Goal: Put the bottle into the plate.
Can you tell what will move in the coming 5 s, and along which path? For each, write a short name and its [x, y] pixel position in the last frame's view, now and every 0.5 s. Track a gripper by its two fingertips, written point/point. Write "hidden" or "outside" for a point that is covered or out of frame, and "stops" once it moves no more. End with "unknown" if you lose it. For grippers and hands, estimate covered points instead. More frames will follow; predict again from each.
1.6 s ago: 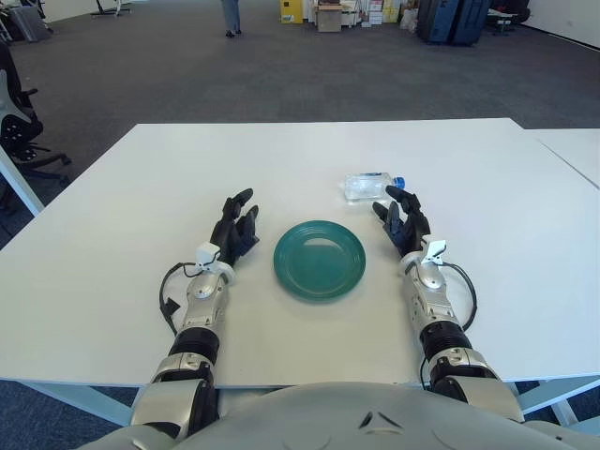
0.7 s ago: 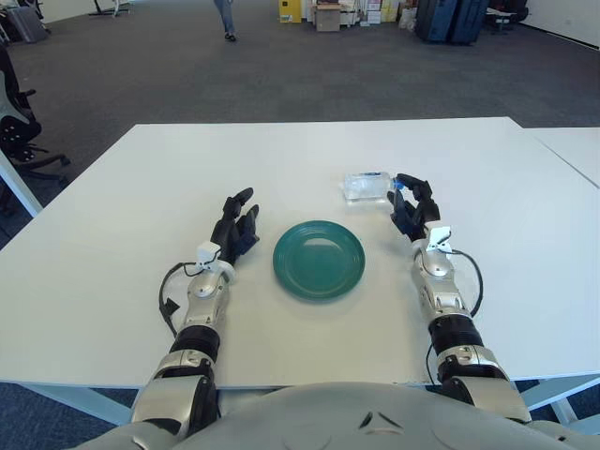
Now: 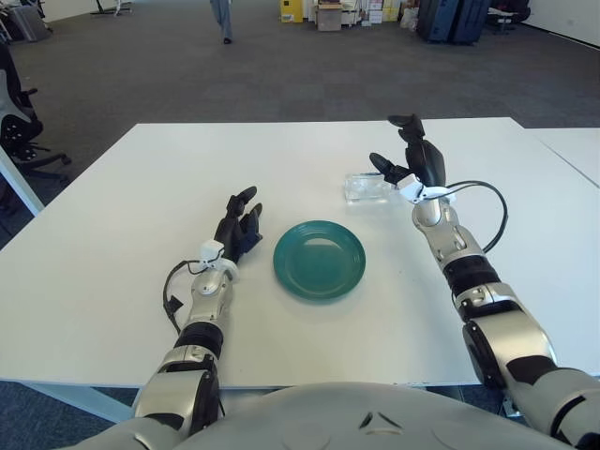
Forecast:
clear plastic bottle with blue cap: [372, 187] [372, 187] [372, 187] [372, 187] [372, 187] [371, 187] [368, 188] [364, 190] [366, 192] [369, 197] [373, 201]
right gripper: [371, 155]/[389, 118] [369, 165]/[378, 122] [367, 176]/[370, 130] [370, 190]/[371, 144] [369, 198]/[368, 153] [367, 210]/[364, 165] [367, 218]/[361, 171] [367, 222]/[357, 175] [377, 225]/[359, 178] [390, 230]/[364, 182] [387, 224]/[361, 174]

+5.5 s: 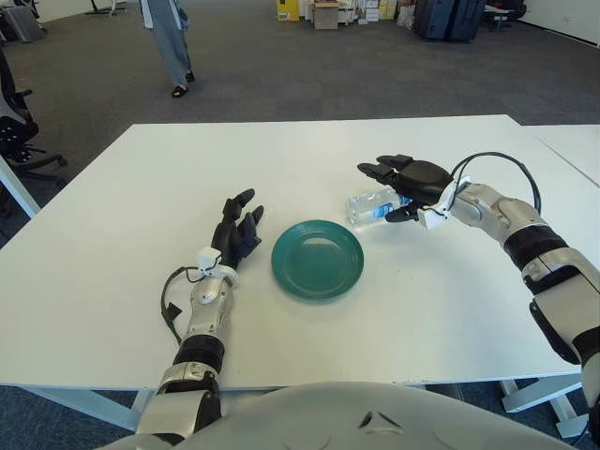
right gripper: [385, 218]/[358, 166] [377, 214]/[353, 158] [372, 214]/[350, 156] [373, 218]/[350, 163] [377, 236]/[352, 184] [374, 236]/[354, 187] [370, 235]/[355, 190] [368, 234]/[357, 193] [372, 234]/[360, 198] stops

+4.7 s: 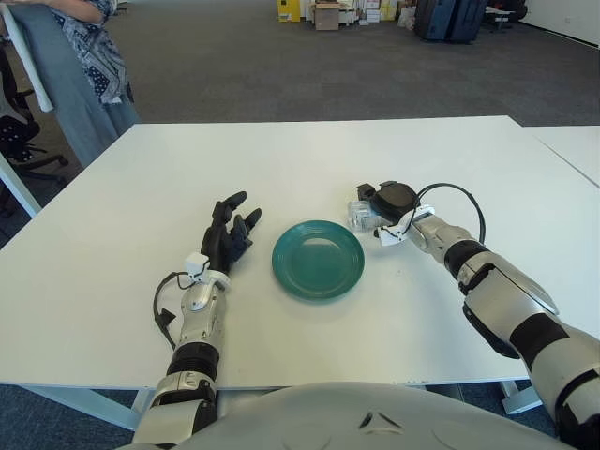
clear plastic bottle with blue cap: [376, 213] [376, 213] [375, 209] [369, 187] [357, 191] [345, 202] [332, 213] [328, 223] [323, 234] [313, 252] [309, 260]
right gripper: [374, 233]/[361, 199] [374, 233]/[360, 199] [376, 230]/[359, 196] [369, 208]/[351, 173] [359, 211]/[339, 177] [349, 221]/[327, 189] [338, 231]/[314, 201] [336, 241]/[311, 211] [333, 250]/[307, 220] [323, 266]/[294, 230] [317, 267]/[285, 223]

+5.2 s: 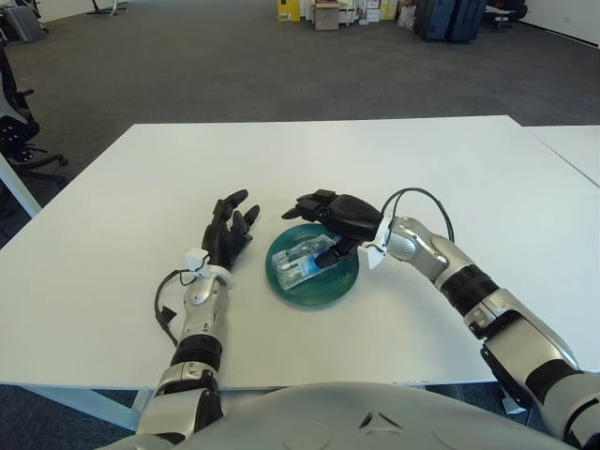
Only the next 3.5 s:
right gripper: [316, 262]/[282, 217] [316, 261]/[280, 207] [337, 225]/[318, 178] [359, 190]/[355, 149] [377, 177]/[379, 148] [384, 184]/[388, 169] [381, 199]/[387, 183] [382, 200]/[393, 184]

